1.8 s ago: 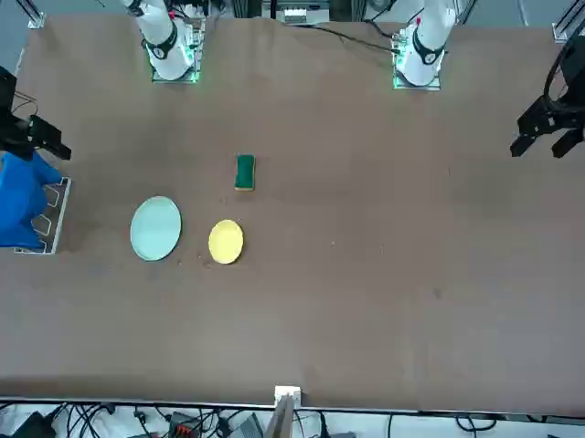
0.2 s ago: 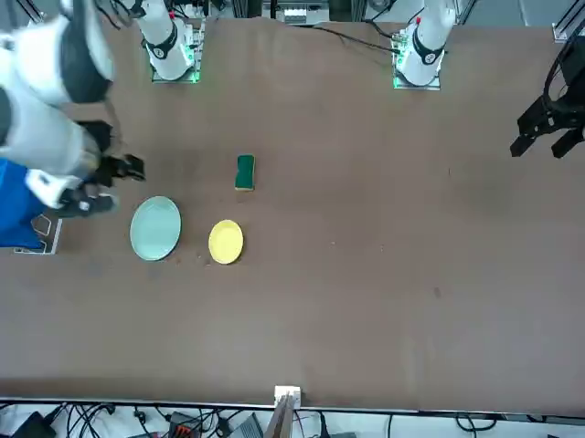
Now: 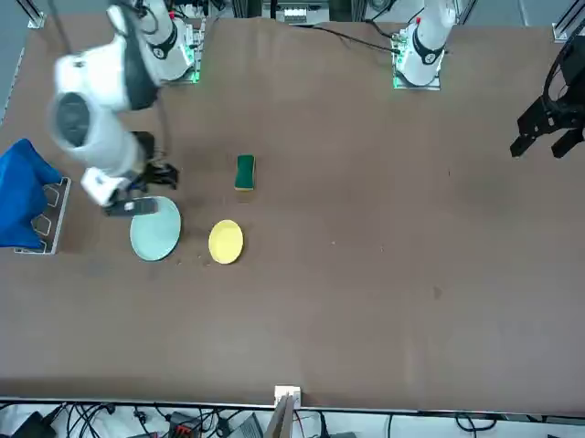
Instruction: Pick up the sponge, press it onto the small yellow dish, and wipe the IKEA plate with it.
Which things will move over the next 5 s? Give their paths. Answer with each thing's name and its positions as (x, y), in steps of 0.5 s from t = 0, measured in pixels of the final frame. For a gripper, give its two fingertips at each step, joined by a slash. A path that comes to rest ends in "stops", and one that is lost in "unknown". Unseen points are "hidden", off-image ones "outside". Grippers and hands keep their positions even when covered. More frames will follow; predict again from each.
green and yellow sponge: (245, 172) (245, 172) (245, 172) (245, 172) (245, 173) (245, 173) (245, 175) (240, 180) (223, 197) (214, 218) (222, 231)
left gripper: (175, 183)/(144, 187) (228, 172)/(204, 174) (247, 170)/(226, 172) (259, 171)/(236, 172) (256, 171)/(237, 172) (253, 172)/(238, 173) (251, 174)/(239, 175) (246, 179)/(236, 180) (229, 196)/(218, 197) (219, 218)/(208, 218) (228, 231)/(217, 231)

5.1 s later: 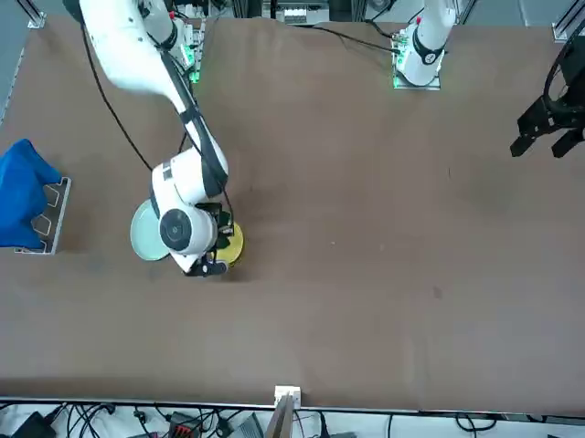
green and yellow sponge: (225, 234) (227, 238) (227, 240) (228, 241) (228, 242) (224, 242) (198, 243) (173, 242) (164, 235) (167, 225) (157, 224)
left gripper: (230, 233)/(219, 234) (232, 237)/(221, 238) (233, 239)/(222, 240) (234, 240)/(223, 241) (233, 241)/(222, 242) (230, 241)/(218, 242) (206, 241)/(193, 242) (179, 241)/(168, 241) (170, 234)/(159, 234) (172, 224)/(161, 225) (162, 222)/(152, 224)

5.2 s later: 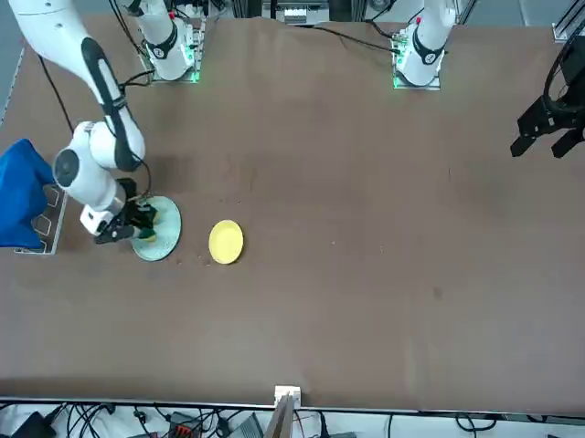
green and yellow sponge: (148, 224) (146, 231) (155, 240) (168, 235) (174, 218) (171, 210) (158, 217) (145, 224) (143, 232) (152, 241) (161, 238)
left gripper: (153, 222)/(143, 224) (151, 229)/(140, 231) (160, 239)/(150, 240) (174, 233)/(163, 235) (179, 216)/(168, 218) (175, 208)/(165, 210) (163, 215)/(152, 217) (151, 223)/(140, 224) (148, 231)/(138, 232) (156, 239)/(146, 241) (165, 236)/(155, 238)

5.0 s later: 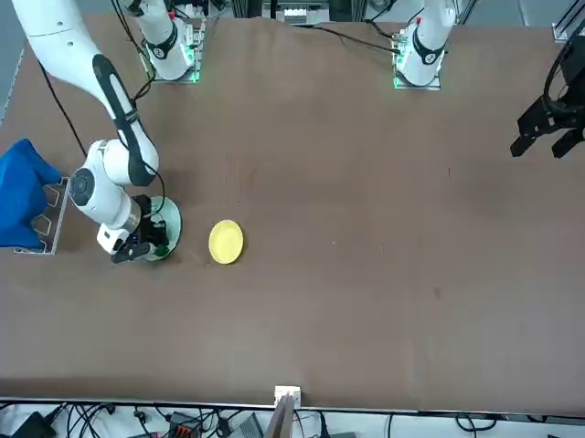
green and yellow sponge: (161, 238) (159, 230) (157, 222) (155, 214) (159, 223) (163, 223) (177, 201) (204, 168) (229, 158) (241, 162) (254, 167)
left gripper: (165, 236)/(155, 238) (164, 228)/(154, 230) (162, 220)/(152, 222) (160, 212)/(150, 214) (164, 221)/(154, 223) (169, 221)/(158, 223) (182, 199)/(171, 201) (209, 165)/(198, 166) (234, 155)/(223, 156) (247, 161)/(236, 161) (259, 166)/(248, 166)

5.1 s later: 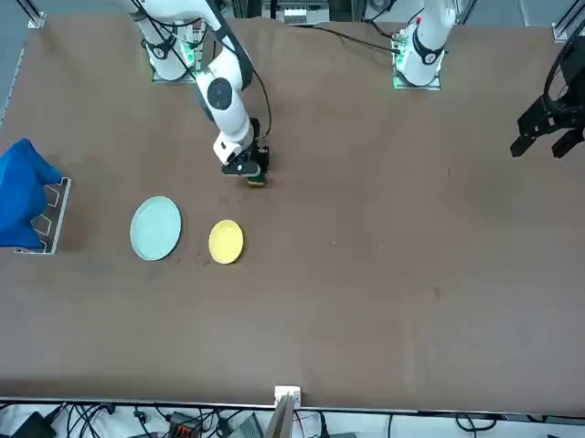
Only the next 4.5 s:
left gripper: (262, 167)/(251, 167) (265, 176)/(242, 176) (251, 195)/(226, 194) (206, 220)/(176, 219) (141, 224)/(106, 222) (78, 197)/(40, 193) (76, 179)/(38, 176) (78, 172)/(39, 169) stops

